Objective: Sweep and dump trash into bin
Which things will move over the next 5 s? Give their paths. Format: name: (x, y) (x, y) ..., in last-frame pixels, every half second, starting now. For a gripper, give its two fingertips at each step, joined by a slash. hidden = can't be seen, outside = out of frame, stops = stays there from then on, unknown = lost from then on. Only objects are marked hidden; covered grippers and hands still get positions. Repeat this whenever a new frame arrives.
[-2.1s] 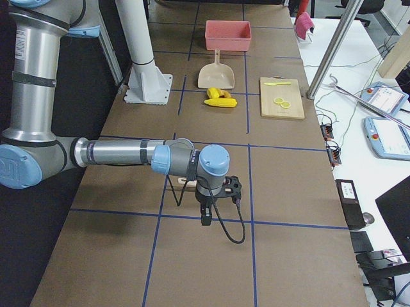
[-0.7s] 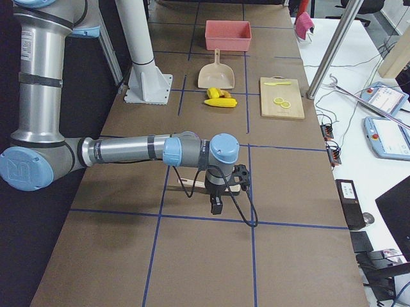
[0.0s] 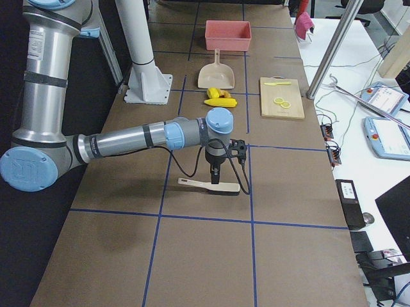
beige hand brush with black bristles: (211, 187) (211, 187) (211, 187) (212, 185) (212, 181) (212, 178) (214, 168) (217, 158) stops
robot's left gripper: outside/(237, 3) outside/(237, 3) outside/(237, 3) outside/(237, 2) outside/(238, 2) outside/(239, 1) outside/(241, 4) (245, 13)/(235, 17) (240, 29)/(228, 30) (229, 46)/(216, 46) (223, 57)/(210, 57)
robot's right gripper: (213, 162)/(213, 181) (203, 164)/(203, 181) (199, 174)/(199, 191) (197, 179)/(197, 193) (198, 185)/(198, 189) (199, 176)/(199, 181) (203, 160)/(204, 165) (205, 157)/(205, 161) stops

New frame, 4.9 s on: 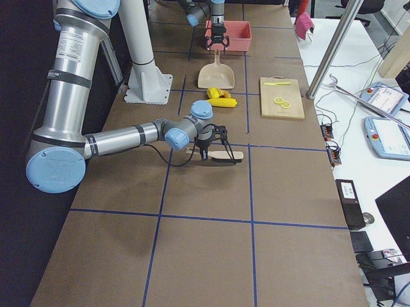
beige hand brush with black bristles: (216, 155) (216, 155) (216, 155) (216, 155) (216, 155) (216, 155) (216, 155) (215, 154) (213, 147) (211, 130) (210, 119)
robot's left gripper: (224, 55)/(211, 55) (223, 60)/(210, 60) (221, 65)/(209, 64) (220, 66)/(209, 66) (217, 68)/(212, 68) (220, 65)/(215, 65) (220, 60)/(216, 60) (219, 60)/(215, 60) (221, 64)/(216, 63) stops
robot's right gripper: (204, 156)/(204, 160) (204, 156)/(204, 160) (203, 156)/(204, 160) (203, 156)/(204, 160) (203, 156)/(204, 160) (203, 156)/(204, 160) (203, 156)/(204, 160) (203, 155)/(204, 159) (200, 144)/(200, 149) (198, 128)/(198, 132) (196, 116)/(196, 120)

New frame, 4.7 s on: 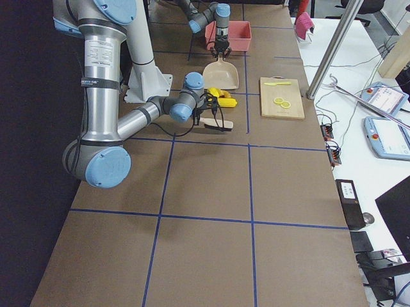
beige hand brush with black bristles: (210, 123) (210, 117) (211, 111) (211, 105) (211, 100) (211, 95) (210, 92) (208, 89) (207, 86) (209, 83) (210, 81)
yellow toy corn cob: (221, 102) (221, 102) (221, 102) (222, 102) (222, 97) (222, 92) (223, 89) (224, 86) (226, 83) (227, 81) (229, 78)
small yellow toy pepper: (213, 93) (213, 93) (213, 93) (213, 93) (211, 91) (208, 88) (206, 85) (207, 81) (208, 78) (209, 76) (210, 74)
orange-brown toy food piece: (224, 94) (224, 94) (224, 94) (224, 94) (224, 89) (224, 84) (224, 82) (225, 81) (226, 78) (228, 74) (229, 69)
robot's right gripper: (198, 122)/(197, 126) (194, 113)/(194, 116) (195, 106)/(195, 109) (199, 104)/(198, 108) (201, 100)/(201, 104) (201, 96)/(201, 99) (198, 94)/(198, 97) (196, 90)/(196, 94) (197, 85)/(196, 88) (199, 82)/(198, 85) (200, 80)/(200, 84)

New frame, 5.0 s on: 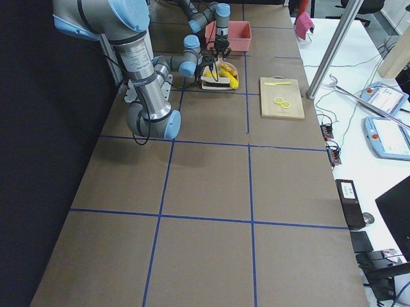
beige hand brush with black bristles: (210, 81) (209, 82) (208, 83) (207, 85) (209, 90) (210, 94) (212, 99) (212, 101) stops
beige dustpan: (220, 73) (220, 73) (220, 73) (221, 72) (224, 69) (227, 65) (232, 60) (240, 46) (249, 32) (254, 21) (254, 14)
yellow toy corn cob: (229, 78) (227, 78) (226, 78) (226, 78) (229, 74) (232, 70) (237, 64) (246, 49) (255, 33) (258, 23) (258, 15)
small yellow toy pepper: (210, 74) (210, 75) (211, 77) (212, 77) (215, 73) (218, 70) (223, 65) (232, 50) (241, 36) (245, 26) (246, 20)
orange-brown toy food piece: (229, 69) (228, 70) (227, 71) (227, 72) (230, 68) (233, 65) (237, 59) (245, 44) (253, 29) (257, 19) (257, 11)
robot's left gripper: (221, 65)/(217, 65) (221, 65)/(217, 65) (221, 65)/(217, 65) (222, 64)/(217, 64) (222, 64)/(217, 64) (224, 62)/(219, 62) (228, 57)/(224, 57) (236, 45)/(231, 45) (243, 29)/(238, 30) (246, 17)/(242, 18) (244, 11)/(240, 12)
robot's right gripper: (200, 80)/(200, 84) (198, 82)/(198, 85) (197, 83)/(196, 86) (196, 86)/(196, 89) (197, 91)/(197, 94) (199, 94)/(199, 97) (200, 100)/(200, 103) (201, 103)/(201, 106) stops

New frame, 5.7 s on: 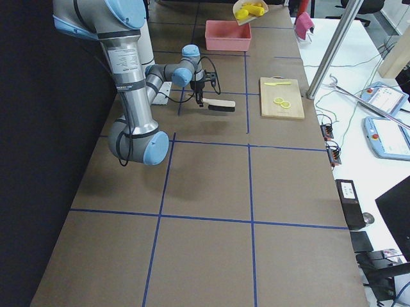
beige dustpan: (249, 9) (244, 11) (239, 12) (239, 13) (239, 12) (240, 12) (244, 13) (247, 15) (237, 32) (227, 48) (217, 65)
yellow toy corn cob: (252, 10) (243, 16) (236, 23) (244, 35) stops
small yellow toy pepper: (242, 14) (235, 19) (228, 23) hidden hidden hidden hidden hidden hidden hidden hidden
orange-brown toy food piece: (254, 5) (247, 12) (241, 18) hidden hidden hidden hidden hidden hidden hidden hidden
robot's left gripper: (243, 3)/(239, 4) (241, 4)/(237, 5) (240, 6)/(236, 6) (241, 5)/(237, 5) (241, 3)/(237, 4) (242, 3)/(238, 4) (243, 4)/(239, 4) (244, 9)/(240, 10) (237, 24)/(232, 24) (228, 42)/(223, 41) (219, 57)/(214, 56)

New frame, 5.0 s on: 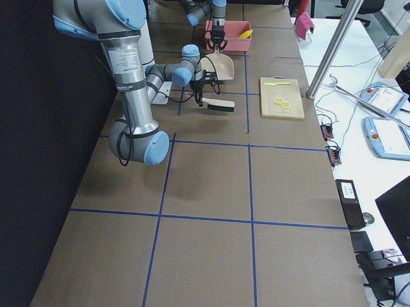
beige hand brush with black bristles: (213, 104) (213, 103) (213, 103) (213, 103) (213, 103) (213, 103) (213, 102) (214, 101) (215, 103) (219, 116) (223, 129)
beige dustpan: (217, 65) (216, 71) (215, 75) stops
robot's left gripper: (219, 57)/(214, 56) (215, 66)/(211, 66) (218, 69)/(210, 68) (222, 64)/(209, 64) (227, 50)/(214, 51) (241, 32)/(230, 36) (247, 12)/(240, 18) outside/(238, 5) outside/(233, 2) outside/(229, 1) outside/(225, 1)
robot's right gripper: (201, 103)/(201, 106) (201, 103)/(201, 106) (201, 103)/(201, 106) (201, 103)/(201, 106) (201, 103)/(201, 106) (201, 103)/(201, 106) (201, 102)/(201, 105) (202, 101)/(202, 105) (203, 100)/(203, 103) (208, 104)/(208, 107) (213, 126)/(213, 129)

